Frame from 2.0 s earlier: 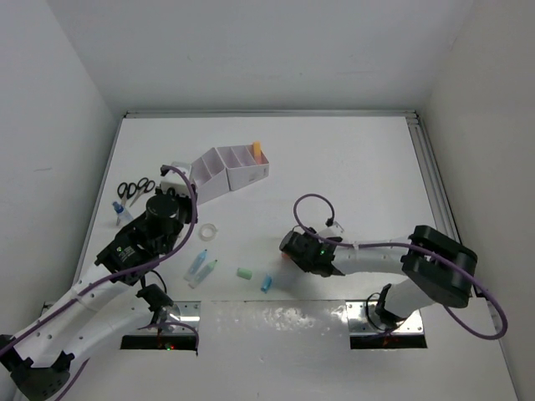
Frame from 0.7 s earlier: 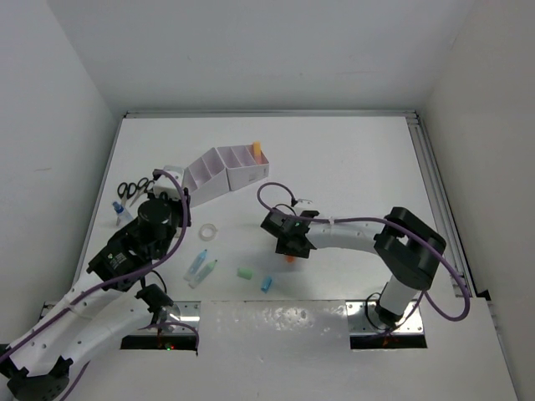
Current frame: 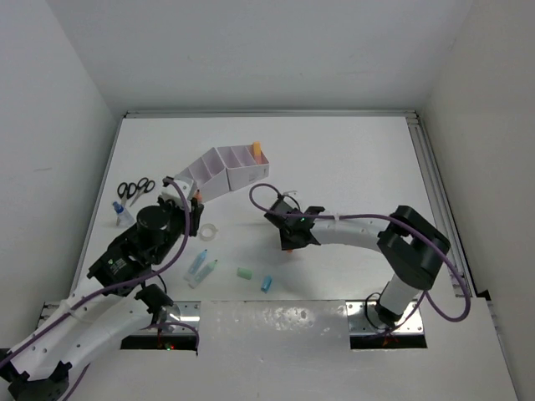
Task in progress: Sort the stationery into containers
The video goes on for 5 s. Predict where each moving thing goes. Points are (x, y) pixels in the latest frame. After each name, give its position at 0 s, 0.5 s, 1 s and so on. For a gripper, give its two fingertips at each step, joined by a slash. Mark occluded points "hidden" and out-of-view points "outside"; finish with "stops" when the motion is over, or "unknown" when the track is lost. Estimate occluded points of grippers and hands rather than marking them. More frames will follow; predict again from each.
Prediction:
orange cap: (289, 246) (252, 171) (257, 158) (258, 164) (259, 167) (262, 167) (262, 172) (260, 180) (261, 187) (261, 189) (257, 188)
orange highlighter: (197, 203) (234, 212) (252, 204) (259, 196) (260, 194) (262, 193) (263, 195) (261, 199) (260, 204) (256, 205) (254, 206)
robot's left gripper: (195, 201)/(200, 203) (237, 208)/(240, 212) (256, 198)/(258, 203) (259, 188)/(261, 192) (259, 186)/(261, 190) (261, 185)/(263, 189) (262, 183)/(263, 187) (259, 189)/(260, 194) (261, 195)/(261, 200) (258, 197)/(259, 202) (255, 194)/(255, 198)
robot's right gripper: (288, 242)/(292, 242) (243, 156)/(247, 154) (253, 162)/(254, 158) (256, 166)/(257, 162) (257, 169)/(257, 166) (258, 171)/(258, 167) (257, 175)/(257, 171) (259, 186)/(259, 181) (256, 193)/(257, 188) stops

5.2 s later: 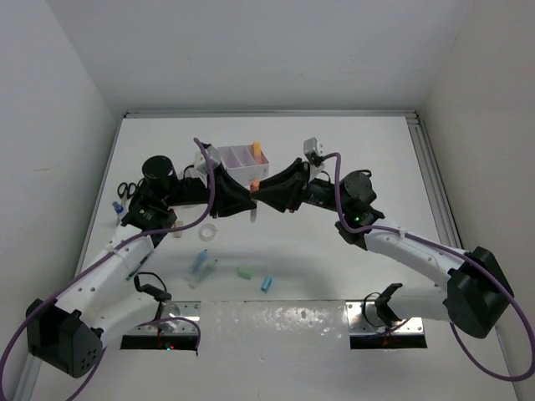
orange cap: (254, 187) (252, 188) (255, 165) (261, 127) (260, 130) (258, 143) (257, 149) stops
orange highlighter: (253, 206) (253, 206) (255, 184) (259, 145) (259, 146) (258, 155) stops
robot's left gripper: (255, 196)/(256, 200) (254, 197)/(255, 202) (235, 165)/(252, 190) (179, 170)/(210, 178) (171, 178)/(203, 185) (171, 176)/(203, 184) (189, 196)/(204, 209) (192, 230)/(200, 249) (190, 243)/(197, 264) (192, 250)/(198, 266) (196, 255)/(198, 259)
robot's right gripper: (251, 194)/(252, 189) (248, 195)/(248, 192) (252, 180)/(254, 178) (259, 128)/(262, 128) (260, 129)/(263, 129) (256, 144)/(261, 143) (256, 142)/(265, 140) (273, 195)/(283, 191) (291, 207)/(301, 204) (298, 213)/(309, 209) (301, 221)/(311, 219)

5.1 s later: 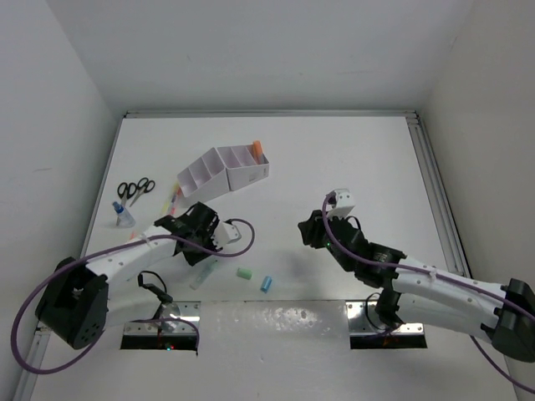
blue highlighter: hidden hidden hidden hidden hidden (219, 187) (231, 188) (243, 190) stops
blue cap: (267, 284) (267, 284) (267, 284) (267, 284) (267, 232) (268, 164) (259, 157) (248, 158) (244, 165) (243, 169) (242, 171)
robot's left gripper: (197, 253)/(199, 257) (198, 212)/(201, 216) (189, 205)/(193, 208) (189, 203)/(193, 206) (194, 199)/(198, 202) (214, 181)/(218, 185) (240, 188)/(244, 192) (242, 187)/(246, 190) (240, 184)/(244, 187) stops
robot's right gripper: (300, 223)/(310, 222) (279, 246)/(292, 249) (264, 271)/(276, 275) (268, 278)/(275, 280) (280, 257)/(282, 257) (273, 154)/(275, 154) (252, 142)/(254, 141) (250, 152)/(252, 152) (244, 160)/(247, 159) (242, 167)/(245, 166) (243, 169)/(245, 169)

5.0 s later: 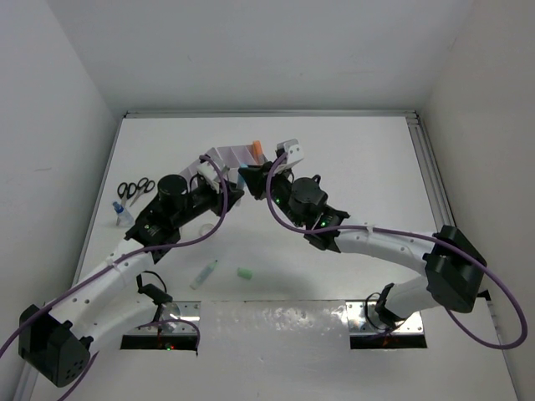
blue highlighter: (239, 190) (235, 188) (232, 187) (229, 186) (227, 186) (224, 186) (229, 192) hidden (260, 154) (258, 155) (257, 159)
blue cap: (242, 171) (240, 171) (238, 171) (235, 171) (233, 172) (230, 172) (237, 178) hidden (262, 138) hidden (252, 151)
robot's left gripper: (237, 184)/(241, 187) (230, 183)/(234, 186) (231, 180)/(234, 183) (231, 180)/(235, 183) (229, 181)/(233, 184) (228, 181)/(232, 184) (233, 187)/(236, 190) (217, 159)/(242, 184) (184, 172)/(215, 185) (174, 178)/(205, 188) (192, 193)/(212, 211)
robot's right gripper: (243, 169)/(245, 168) (236, 172)/(238, 171) (238, 170)/(240, 170) (235, 170)/(237, 170) (233, 173)/(234, 172) (225, 176)/(229, 173) (225, 179)/(229, 178) (242, 174)/(245, 173) (255, 130)/(259, 129) (254, 139)/(257, 138) (254, 150)/(266, 146)

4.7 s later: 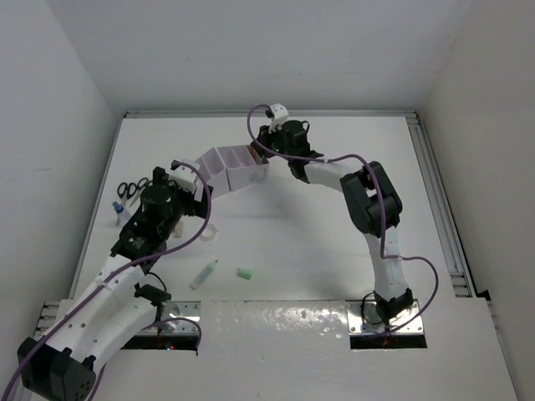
green highlighter: (203, 274) (203, 274) hidden hidden hidden hidden hidden hidden hidden (215, 208) (213, 208)
robot's left gripper: (176, 179)/(206, 190) (201, 209)/(214, 232) (210, 252)/(210, 277) (205, 257)/(207, 278) (204, 266)/(205, 275) (205, 258)/(206, 263) (190, 216)/(193, 219) (182, 209)/(186, 213) (182, 212)/(186, 216) (211, 205)/(212, 210) (214, 203)/(217, 208)
robot's right gripper: (253, 143)/(257, 141) (256, 145)/(271, 140) (268, 208)/(285, 200) (281, 223)/(300, 215) (285, 235)/(305, 228) (285, 247)/(299, 239) (244, 271)/(249, 257) (245, 276)/(248, 269) (254, 268)/(255, 267) (258, 225)/(260, 223) (309, 240)/(310, 238)

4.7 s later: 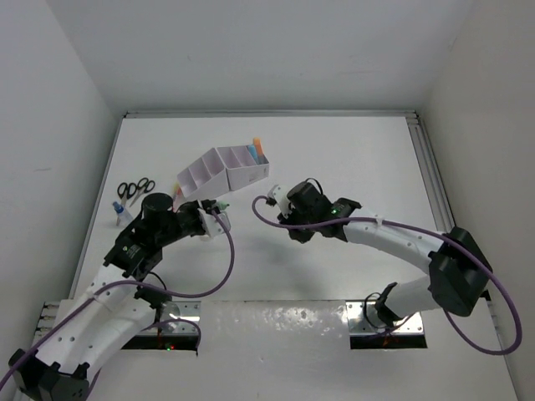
robot's right gripper: (293, 233)/(295, 231) (311, 250)/(312, 238) (297, 209)/(316, 205) (322, 234)/(329, 248) (315, 241)/(321, 252) (312, 239)/(317, 249) (320, 229)/(325, 241) (319, 223)/(322, 231) (318, 239)/(318, 239) (314, 242)/(314, 242) (320, 241)/(320, 241)

